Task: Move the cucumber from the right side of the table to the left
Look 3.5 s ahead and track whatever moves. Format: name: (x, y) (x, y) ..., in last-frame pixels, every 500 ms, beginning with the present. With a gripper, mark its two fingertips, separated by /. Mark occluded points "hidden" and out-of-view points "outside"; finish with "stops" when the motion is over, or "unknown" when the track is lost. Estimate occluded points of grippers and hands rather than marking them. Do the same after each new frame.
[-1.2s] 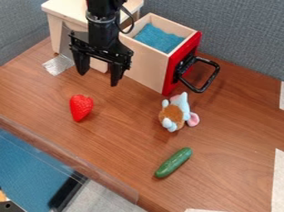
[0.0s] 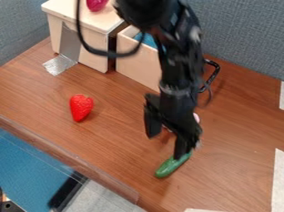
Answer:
green cucumber: (173, 163) (173, 163) (170, 157) (124, 116) (83, 85) (53, 75) (51, 85) (51, 91)
black robot gripper: (151, 137)/(178, 158) (157, 157)/(178, 177) (158, 160)/(168, 171) (112, 119)/(123, 128) (71, 88)/(83, 95) (42, 79)/(54, 85) (38, 86)/(53, 93) (35, 89)/(54, 97)

